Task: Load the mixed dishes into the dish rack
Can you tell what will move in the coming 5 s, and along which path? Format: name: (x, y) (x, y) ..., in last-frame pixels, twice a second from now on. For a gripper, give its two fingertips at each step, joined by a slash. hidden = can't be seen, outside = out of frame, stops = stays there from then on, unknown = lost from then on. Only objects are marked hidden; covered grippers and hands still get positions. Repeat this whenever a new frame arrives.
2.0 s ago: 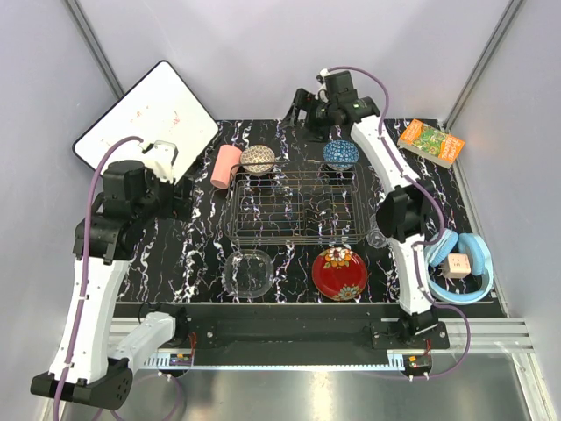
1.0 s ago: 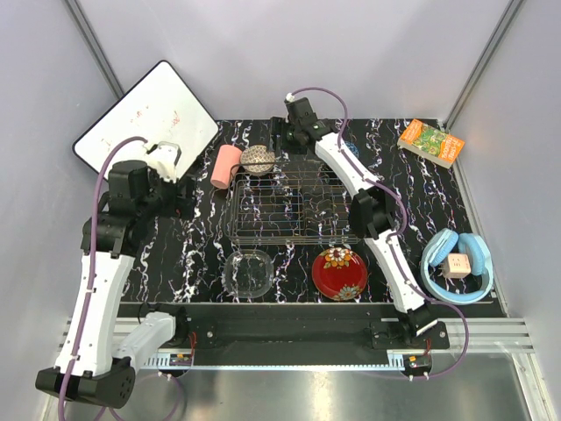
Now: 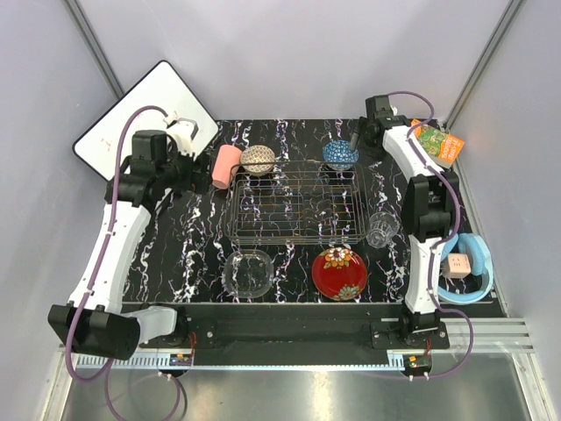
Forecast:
blue patterned bowl: (340, 154) (339, 154) (343, 157) (379, 119) (370, 145) (355, 166) (346, 182) (343, 195) (343, 200) stops
robot's left gripper: (180, 173)/(211, 181) (179, 181)/(210, 188) (174, 181)/(206, 189) (171, 182)/(203, 190) (170, 183)/(202, 191) (169, 185)/(202, 192) (167, 184)/(200, 192) (166, 182)/(199, 190) (168, 182)/(201, 190) (219, 139)/(245, 153) (256, 141)/(277, 155)
robot's right gripper: (353, 151)/(371, 158) (350, 163)/(361, 167) (359, 163)/(359, 163) (405, 120)/(405, 120) (381, 148)/(381, 148) (365, 159)/(365, 159) (356, 171)/(356, 171) (353, 188)/(353, 188) (338, 192)/(359, 181) (337, 148)/(374, 150) (347, 166)/(382, 169)

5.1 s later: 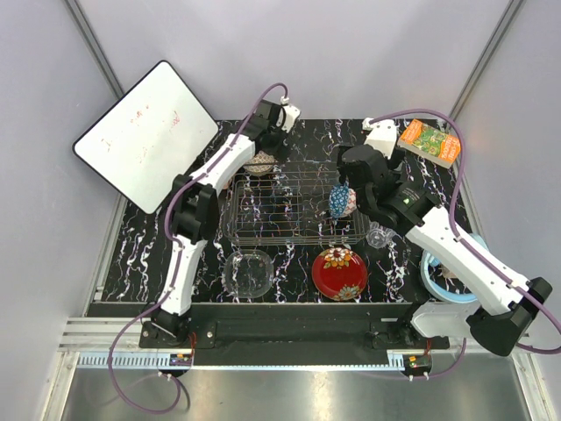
blue patterned bowl: (343, 200) (343, 200) (343, 200) (343, 200) (343, 200) (343, 201) (343, 200) (346, 195) (344, 191) (342, 188) (341, 187)
beige patterned bowl: (258, 160) (258, 160) (258, 160) (256, 159) (268, 167) (288, 180) (309, 194) (342, 215) stops
robot's left gripper: (262, 142)/(283, 156) (262, 145)/(282, 155) (263, 160)/(280, 165) (270, 164)/(272, 165) (265, 165)/(265, 165) (269, 121)/(269, 121) (324, 201)/(325, 201) (354, 207)/(355, 206) (355, 206)/(355, 206) (353, 204)/(353, 203) (351, 202)/(352, 201)
robot's right gripper: (346, 166)/(381, 170) (356, 165)/(389, 171) (358, 167)/(391, 173) (354, 168)/(386, 174) (355, 168)/(386, 174) (357, 171)/(388, 177) (368, 169)/(400, 176) (371, 169)/(403, 177) (372, 166)/(403, 174) (370, 166)/(401, 174) (366, 168)/(396, 176)

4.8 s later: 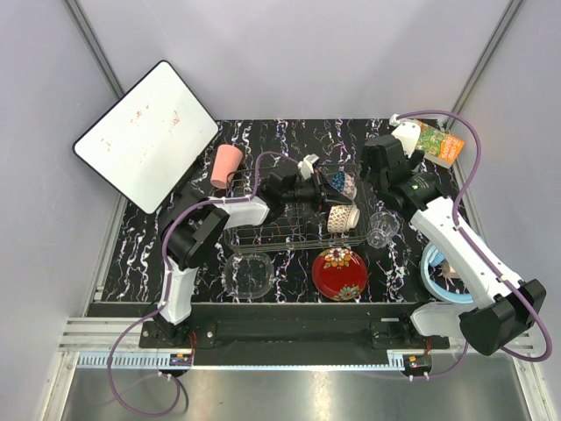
pink cup: (225, 166) (222, 166) (226, 166) (231, 167) (235, 168) (230, 167) (225, 166) (226, 166) (221, 179) (218, 186) (220, 189)
robot's left gripper: (351, 203)/(351, 202) (353, 200)/(353, 199) (348, 211)/(348, 210) (347, 212)/(352, 190) (277, 155)/(292, 143) (215, 125)/(240, 122) (213, 145)/(238, 143) (206, 145)/(231, 141) (212, 164)/(237, 162) (211, 171)/(233, 171) (209, 165)/(229, 167)
robot's right gripper: (367, 167)/(398, 175) (363, 171)/(393, 179) (362, 172)/(391, 179) (359, 173)/(389, 180) (351, 171)/(381, 178) (337, 164)/(366, 170) (339, 164)/(368, 170) (342, 170)/(371, 175) (344, 171)/(374, 177) stops

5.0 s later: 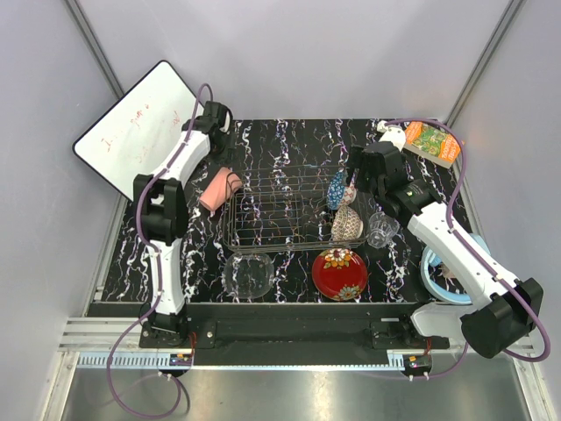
pink cup: (220, 189) (211, 193) (202, 196) stops
robot's left gripper: (209, 165)/(229, 167) (215, 175)/(224, 176) (218, 178)/(218, 178) (210, 157)/(214, 158) (178, 166)/(207, 173) (187, 178)/(212, 186) (188, 179)/(212, 187) (186, 179)/(211, 187) (181, 178)/(206, 187) (180, 178)/(206, 186) (183, 175)/(207, 182)
robot's right gripper: (347, 173)/(376, 178) (348, 171)/(378, 177) (350, 171)/(380, 177) (350, 170)/(381, 177) (370, 193)/(402, 206) (359, 260)/(383, 278) (352, 280)/(371, 298) (352, 278)/(364, 290) (356, 286)/(358, 288) (361, 286)/(361, 286) (365, 284)/(365, 284)

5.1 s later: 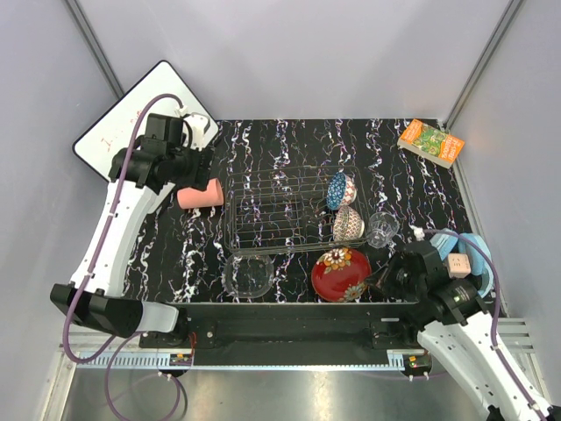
red floral plate: (341, 275) (329, 265) (321, 237) (321, 189) hidden hidden hidden hidden hidden hidden (312, 192)
robot's left gripper: (184, 175)/(207, 182) (185, 176)/(208, 183) (186, 176)/(208, 183) (187, 183)/(208, 189) stops
robot's right gripper: (365, 281)/(365, 281) (355, 265)/(355, 265) (346, 227)/(346, 227) (343, 180)/(343, 180) (334, 157)/(334, 157) (321, 158)/(321, 158) (313, 167)/(313, 167) (312, 173)/(312, 173) (313, 179)/(313, 179) (316, 192)/(322, 165) (287, 219)/(311, 190)

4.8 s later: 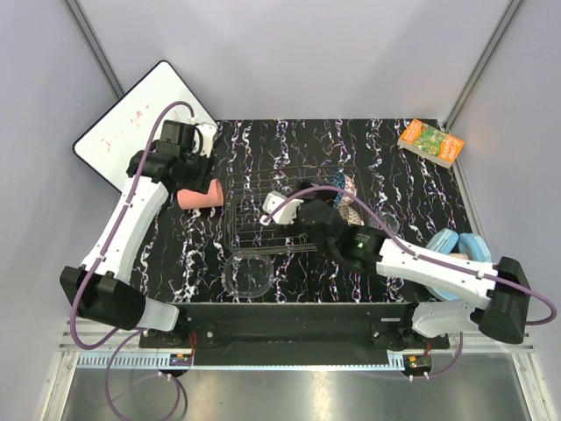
clear glass plate: (248, 274) (248, 274) (248, 274) (246, 275) (244, 276) (241, 286) (246, 289) (273, 253) (307, 201) (314, 206) (312, 198)
robot's left gripper: (192, 182)/(207, 187) (181, 200)/(197, 207) (180, 231)/(195, 240) (182, 228)/(196, 237) (186, 226)/(200, 234) (183, 224)/(197, 232) (180, 223)/(194, 232) (181, 222)/(194, 230) stops
robot's right gripper: (301, 210)/(316, 180) (282, 275)/(306, 259) (264, 290)/(286, 279) (254, 289)/(273, 279) (259, 286)/(278, 275) (262, 282)/(265, 281) (270, 284)/(270, 284) (295, 217)/(295, 217) (325, 191)/(325, 191) (323, 197)/(323, 197) (318, 193)/(318, 193)

